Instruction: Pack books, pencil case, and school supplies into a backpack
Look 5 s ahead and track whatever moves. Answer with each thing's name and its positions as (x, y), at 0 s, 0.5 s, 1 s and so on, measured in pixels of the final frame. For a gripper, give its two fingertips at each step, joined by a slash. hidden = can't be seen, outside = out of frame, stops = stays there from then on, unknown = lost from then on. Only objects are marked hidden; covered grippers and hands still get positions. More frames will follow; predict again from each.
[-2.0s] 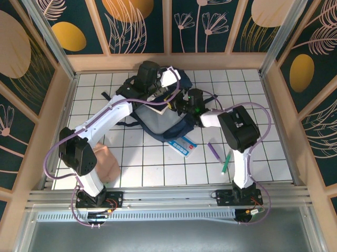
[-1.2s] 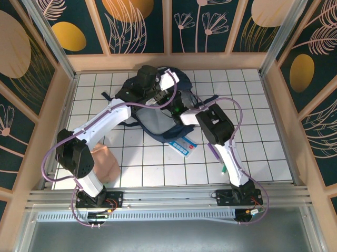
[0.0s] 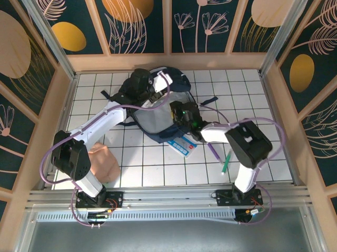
navy blue backpack: (157, 104) (157, 105) (156, 106) (156, 106) (157, 106) (157, 106) (160, 106) (165, 105) (165, 104) (160, 104) (154, 105)
blue stationery pack: (181, 145) (179, 147) (179, 148) (179, 148) (179, 148) (179, 148) (181, 148) (186, 148) (189, 147) (190, 144) (190, 142)
robot's left gripper: (161, 84)/(161, 84) (165, 106)/(165, 106) (164, 116)/(165, 117) (125, 103)/(135, 107) (117, 116)/(123, 115) (119, 115)/(124, 112) (129, 119)/(132, 118) (129, 123)/(133, 121) (128, 102)/(133, 109) (135, 114)/(135, 123) (142, 121)/(140, 129)
robot's right gripper: (171, 104)/(172, 110) (189, 106)/(195, 108) (187, 115)/(194, 114) (171, 122)/(178, 118) (148, 106)/(156, 102) (140, 106)/(149, 104) (137, 114)/(148, 110) (155, 117)/(158, 115) (159, 109)/(159, 109) (156, 106)/(156, 105) (153, 104)/(153, 104)

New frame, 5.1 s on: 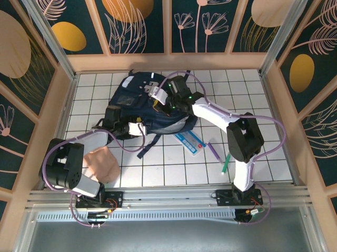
blue stationery pack: (190, 141) (190, 141) (190, 140) (191, 140) (191, 136) (192, 131) (193, 129) stops
robot's left gripper: (142, 122)/(140, 130) (144, 108)/(143, 118) (144, 110)/(143, 121) (146, 112)/(146, 112) (144, 99)/(144, 99) (146, 103)/(146, 103) (147, 105)/(147, 105) (147, 101)/(147, 101) stops
robot's right gripper: (154, 104)/(154, 104) (156, 105)/(156, 105) (156, 106)/(156, 106) (157, 106)/(157, 106) (165, 94)/(174, 89) (156, 133)/(162, 131) (158, 120)/(163, 118) (155, 116)/(159, 115) (156, 114)/(160, 113) (160, 116)/(163, 115) (162, 123)/(163, 122)

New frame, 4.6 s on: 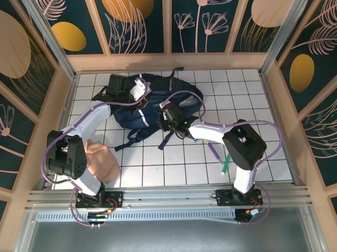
robot's right gripper: (161, 120)/(165, 118) (163, 124)/(164, 123) (162, 127)/(164, 123) (161, 123)/(163, 119) (160, 122)/(162, 119) (161, 118)/(162, 118) (169, 118)/(170, 118) (159, 121)/(161, 118) (157, 122)/(163, 114) (163, 115)/(166, 113) (165, 114)/(165, 114)

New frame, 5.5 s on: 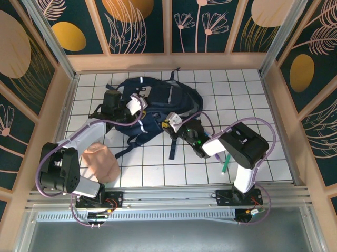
robot's left gripper: (145, 111)/(145, 112) (140, 106)/(148, 120) (151, 123)/(153, 142) (149, 129)/(149, 131) (151, 131)/(151, 131) (150, 130)/(150, 130) (151, 130)/(150, 130) (152, 129)/(152, 129) (152, 128)/(152, 128) (155, 126)/(155, 126) (156, 125)/(156, 125)
robot's right gripper: (163, 122)/(165, 119) (161, 128)/(163, 123) (168, 120)/(172, 119) (167, 134)/(170, 137) (162, 130)/(163, 132) (160, 128)/(162, 130) (161, 128)/(161, 128) (168, 127)/(168, 127) (167, 127)/(170, 128) (166, 131)/(171, 129) (168, 124)/(168, 124)

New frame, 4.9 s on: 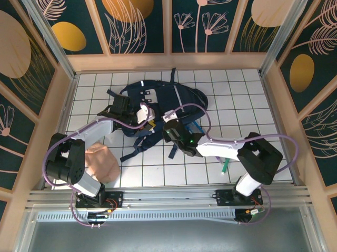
navy blue backpack: (160, 108) (160, 108) (159, 107) (156, 105) (153, 106) (149, 107) (146, 106) (143, 105) (139, 105) stops
blue stationery pack: (194, 132) (195, 132) (195, 133) (196, 134) (196, 135) (197, 135) (196, 136) (189, 136) (187, 136) stops
robot's left gripper: (156, 125)/(156, 125) (155, 125)/(155, 126) (153, 126)/(153, 126) (144, 121)/(144, 122) (161, 116)/(158, 136) (160, 128)/(160, 132) (152, 128)/(152, 128) (133, 102)/(137, 120) (154, 121)/(154, 138) (154, 125)/(154, 134) (153, 133)/(153, 133)
robot's right gripper: (167, 124)/(168, 124) (178, 125)/(178, 125) (182, 126)/(182, 126) (187, 126)/(187, 126) (175, 130)/(175, 130) (170, 131)/(170, 131) (186, 124)/(187, 124) (174, 127)/(174, 126) (161, 129)/(161, 129) stops

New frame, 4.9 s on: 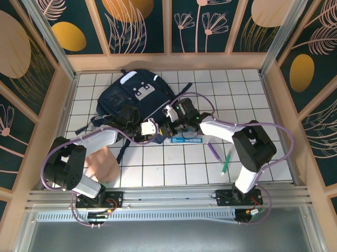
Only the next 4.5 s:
robot's left gripper: (153, 133)/(153, 133) (155, 133)/(155, 133) (157, 134)/(157, 134) (156, 133)/(155, 133) (154, 133)/(154, 133) (154, 131)/(154, 131) (152, 131)/(152, 131) (146, 125)/(146, 125) (144, 109)/(146, 129) (152, 124)/(152, 137)
robot's right gripper: (160, 131)/(160, 131) (160, 134)/(163, 132) (158, 134)/(162, 130) (156, 134)/(158, 132) (156, 134)/(157, 133) (155, 130)/(155, 130) (157, 129)/(157, 129) (174, 120)/(174, 120) (158, 127)/(158, 127) (154, 131)/(154, 131)

